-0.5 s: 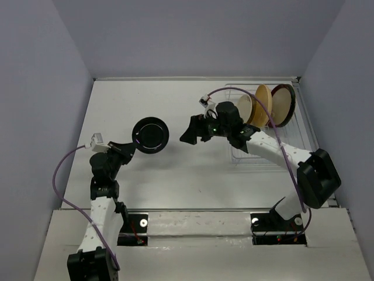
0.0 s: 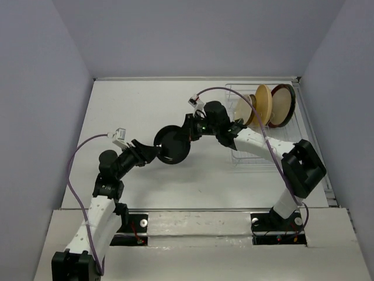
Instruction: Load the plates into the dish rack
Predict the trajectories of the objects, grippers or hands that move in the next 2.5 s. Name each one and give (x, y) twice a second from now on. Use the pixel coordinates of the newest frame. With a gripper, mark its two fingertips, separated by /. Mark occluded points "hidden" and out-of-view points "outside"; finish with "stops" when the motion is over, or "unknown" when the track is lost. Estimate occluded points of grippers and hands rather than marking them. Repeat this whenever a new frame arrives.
small black plate: (172, 145) (222, 107) (243, 104) (237, 110) stops
robot's left gripper: (154, 149)/(160, 147) (160, 144)/(173, 152) (163, 147)/(175, 156) (159, 145)/(172, 153) (153, 142)/(167, 147) (149, 135)/(163, 140)
robot's right gripper: (175, 136)/(175, 135) (249, 86)/(250, 86) (250, 95)/(251, 95) (240, 99)/(252, 98) (229, 102)/(247, 102) (238, 124)/(253, 116)

